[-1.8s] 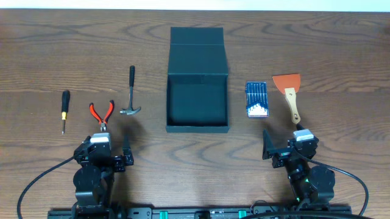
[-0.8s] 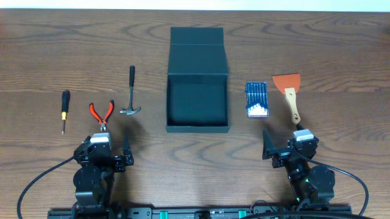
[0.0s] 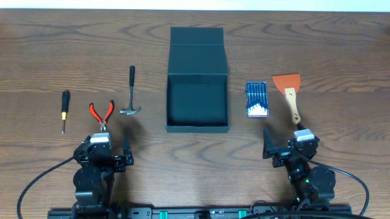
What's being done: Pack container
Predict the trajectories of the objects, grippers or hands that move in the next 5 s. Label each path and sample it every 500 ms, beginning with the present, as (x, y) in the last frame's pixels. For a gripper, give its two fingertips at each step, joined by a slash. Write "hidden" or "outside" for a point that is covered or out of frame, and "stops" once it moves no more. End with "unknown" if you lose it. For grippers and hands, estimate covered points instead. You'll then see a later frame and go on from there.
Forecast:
orange scraper with wooden handle: (289, 94) (289, 94) (289, 94) (289, 94) (289, 94) (289, 94) (289, 94) (289, 92) (282, 81) (265, 60) (224, 64)
left gripper: (126, 136)/(88, 137) (124, 128)/(82, 133) (115, 85)/(68, 85) (118, 68)/(73, 68) (119, 68)/(73, 68) (119, 68)/(73, 68) (121, 73)/(76, 73) (121, 76)/(77, 76) stops
right gripper: (266, 129)/(299, 123) (257, 133)/(289, 126) (268, 91)/(302, 86) (278, 60)/(317, 60) (279, 74)/(316, 73) (280, 88)/(314, 87) (281, 89)/(313, 89) (283, 91)/(304, 91) (280, 85)/(287, 84) (264, 66)/(271, 64) (230, 71)/(234, 66)

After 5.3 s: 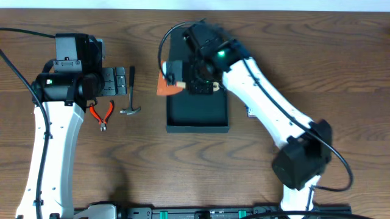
orange scraper with wooden handle: (183, 84) (190, 91) (194, 95) stops
blue precision screwdriver set: (257, 99) (257, 99) (257, 99) (257, 99) (257, 99) (257, 99) (257, 99) (257, 99) (257, 99) (238, 68) (209, 93)
right gripper: (196, 90)/(196, 82) (201, 94)/(201, 87) (204, 100)/(203, 88) (224, 85)/(235, 71) (252, 62)/(282, 54) (250, 79)/(285, 80) (247, 89)/(277, 89) (246, 91)/(270, 91) (246, 92)/(268, 92) (228, 73)/(250, 62) (207, 103)/(215, 82)

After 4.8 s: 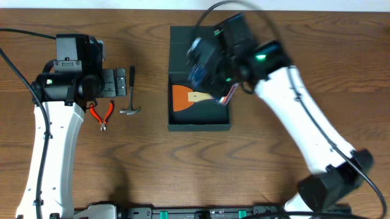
blue precision screwdriver set: (213, 85) (204, 105) (204, 113) (206, 113) stops
left gripper: (121, 78)/(77, 78) (121, 78)/(77, 78) (121, 78)/(77, 78) (126, 80)/(84, 80) (130, 81)/(92, 81) (134, 83)/(99, 83) (136, 86)/(105, 86) (139, 90)/(111, 90) (141, 94)/(116, 93) (137, 93)/(121, 93) (133, 93)/(126, 93)
right gripper: (207, 95)/(220, 74) (206, 115)/(207, 94) (205, 122)/(206, 101) (228, 101)/(231, 89) (251, 81)/(256, 77) (274, 61)/(282, 64) (271, 64)/(280, 68) (269, 67)/(277, 71) (266, 71)/(275, 74) stops

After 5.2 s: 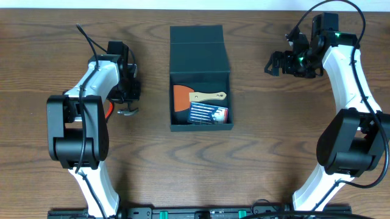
small claw hammer: (129, 91) (138, 75) (178, 61) (206, 87) (205, 96) (201, 96) (199, 95) stops
left gripper: (132, 93)/(126, 93) (139, 84)/(132, 82) (173, 77)/(167, 73) (200, 94)/(197, 87) (199, 101)/(198, 94) (197, 101)/(194, 94) (196, 102)/(191, 92) (196, 104)/(188, 90) (175, 98)/(161, 86) (130, 89)/(107, 84) (121, 101)/(99, 97)

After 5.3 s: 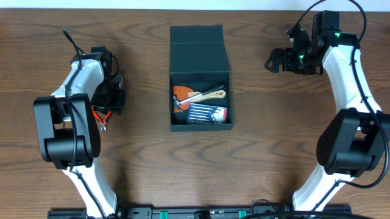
red-handled pliers: (102, 115) (103, 117) (111, 97) (122, 64) hidden (205, 116) stops
left gripper: (116, 108)/(94, 106) (112, 108)/(98, 106) (119, 90)/(110, 88) (154, 77)/(146, 72) (203, 110)/(201, 102) (206, 116)/(205, 108) (181, 94)/(171, 85) (122, 76)/(102, 69) (73, 92)/(54, 92) (69, 104)/(58, 104) (68, 105)/(63, 104)

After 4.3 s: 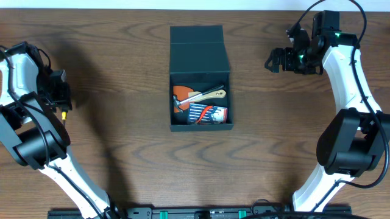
orange scraper with wooden handle: (195, 97) (195, 97) (195, 97) (195, 97) (195, 96) (194, 92) stops
blue precision screwdriver set: (207, 114) (207, 114) (207, 114) (207, 114) (207, 112) (207, 109) (207, 106) stops
red-handled pliers: (205, 116) (205, 116) (205, 116) (205, 116) (204, 113) (204, 109) (204, 106) stops
black and yellow screwdriver: (65, 111) (65, 111) hidden hidden hidden hidden hidden (194, 78) stops
dark box with hinged lid: (200, 80) (200, 80) (200, 80) (200, 80) (199, 78) (198, 75) (197, 72) (197, 72) (197, 72) (197, 72) (196, 67)
left gripper: (69, 103)/(55, 103) (69, 104)/(61, 104) (97, 96)/(91, 94) (144, 83)/(139, 78) (171, 80)/(166, 72) (184, 84)/(181, 72) (182, 78)/(176, 66) (119, 32)/(97, 32) (140, 53)/(136, 55) (161, 59)/(159, 62) (166, 43)/(164, 47)
right gripper: (266, 67)/(275, 71) (266, 69)/(275, 72) (266, 69)/(275, 72) (266, 67)/(275, 71) (266, 67)/(275, 71) (266, 68)/(275, 71) (267, 64)/(276, 68) (272, 43)/(276, 49) (234, 49)/(238, 53) (226, 55)/(229, 59) (224, 39)/(226, 47)

